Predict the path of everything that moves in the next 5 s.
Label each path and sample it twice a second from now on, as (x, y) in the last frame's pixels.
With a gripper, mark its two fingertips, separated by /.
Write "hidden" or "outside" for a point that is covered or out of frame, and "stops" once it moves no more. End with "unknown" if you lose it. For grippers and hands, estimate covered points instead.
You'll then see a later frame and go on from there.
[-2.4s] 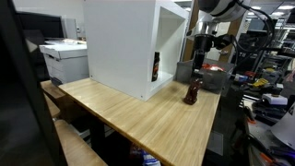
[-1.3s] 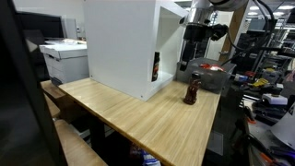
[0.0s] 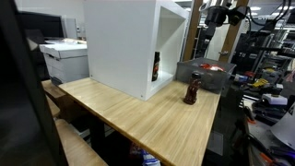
gripper: (203, 52)/(204, 50) (210, 53)/(215, 51) (209, 49)/(215, 47) (209, 50)/(215, 48) (205, 53)/(210, 50) (203, 58)/(208, 57) (202, 61)/(206, 62) (203, 65)/(208, 67) (203, 68)/(208, 70) (199, 72)/(203, 75) (196, 75)/(199, 79)

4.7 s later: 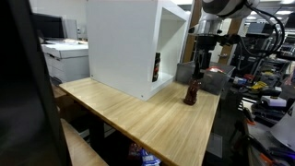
bear-shaped honey bottle: (193, 89) (193, 89) (191, 89) (189, 88) (185, 84) (179, 78) (174, 73) stops
gripper: (197, 73)/(201, 77) (194, 77)/(196, 81) (192, 77)/(192, 79) (191, 76)/(192, 79) (185, 72)/(186, 75) (179, 65)/(181, 68) (176, 60)/(177, 63) stops

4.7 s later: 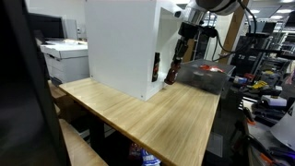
bear-shaped honey bottle: (173, 72) (173, 72) (171, 72) (168, 69) (165, 67) (165, 67) (165, 67) (167, 66) (172, 64) (176, 65) (177, 67)
gripper: (175, 60)/(175, 63) (175, 60)/(176, 63) (173, 60)/(175, 63) (167, 54)/(169, 57) (167, 54)/(168, 57) (167, 54)/(168, 57) (167, 55)/(168, 58) (168, 55)/(170, 57) (173, 50)/(175, 52) (176, 51)/(178, 53) (179, 55)/(181, 56)

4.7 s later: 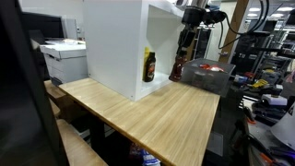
bear-shaped honey bottle: (178, 67) (176, 66) (174, 66) (171, 65) (171, 65) (169, 65) (166, 66) (164, 68) (162, 68) (161, 70) (161, 72)
gripper: (179, 54)/(181, 56) (180, 55)/(181, 57) (179, 55)/(180, 56) (177, 53)/(177, 55) (176, 53)/(176, 55) (174, 54)/(174, 56) (171, 54)/(171, 57) (169, 56)/(169, 58) (167, 56)/(167, 59) (165, 57)/(165, 60) (164, 60)/(165, 63)

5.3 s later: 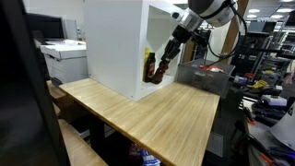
gripper: (162, 60)/(163, 63) (161, 59)/(162, 62) (159, 59)/(160, 62) (158, 58)/(159, 62) (157, 58)/(158, 61) (156, 58)/(156, 60) (156, 58)/(156, 60) (156, 57)/(155, 59) stops

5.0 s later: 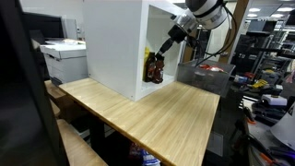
gripper: (158, 56)/(156, 57) (160, 56)/(158, 58) (161, 56)/(159, 58) (163, 57)/(161, 58) (165, 57)/(163, 59) (169, 59)/(166, 60) (175, 58)/(173, 61) (186, 56)/(184, 60) (202, 44)/(203, 45) (217, 42)/(218, 42) (227, 45)/(232, 43)

